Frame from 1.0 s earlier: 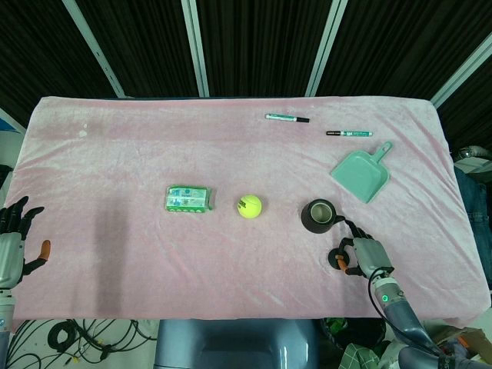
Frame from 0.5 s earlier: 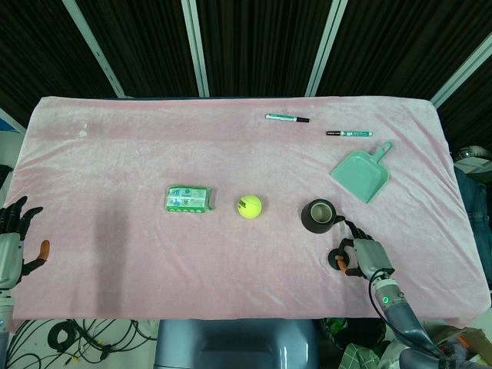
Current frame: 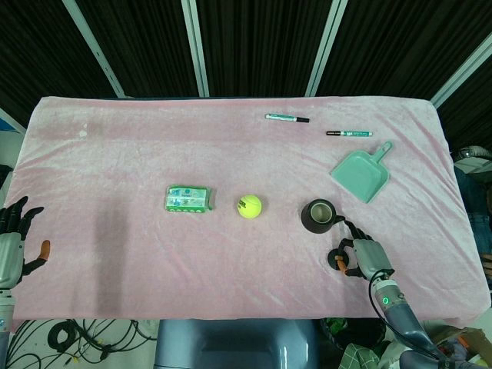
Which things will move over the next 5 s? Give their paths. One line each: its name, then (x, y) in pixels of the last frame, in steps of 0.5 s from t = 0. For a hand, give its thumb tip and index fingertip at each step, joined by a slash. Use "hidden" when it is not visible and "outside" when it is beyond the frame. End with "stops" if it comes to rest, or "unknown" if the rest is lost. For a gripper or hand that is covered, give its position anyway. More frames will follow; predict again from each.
black teapot lid: (338, 259) (336, 260) (336, 245) (337, 222) (333, 207) (329, 207) (326, 209) (323, 211) stops
right robot hand: (339, 261)/(340, 255) (337, 261)/(337, 256) (338, 246)/(338, 240) (339, 223)/(339, 217) (335, 209)/(335, 203) (330, 209)/(330, 203) (327, 211)/(327, 205) (324, 213)/(324, 207) (322, 216)/(322, 210) (322, 217)/(322, 203) (321, 224)/(324, 179)

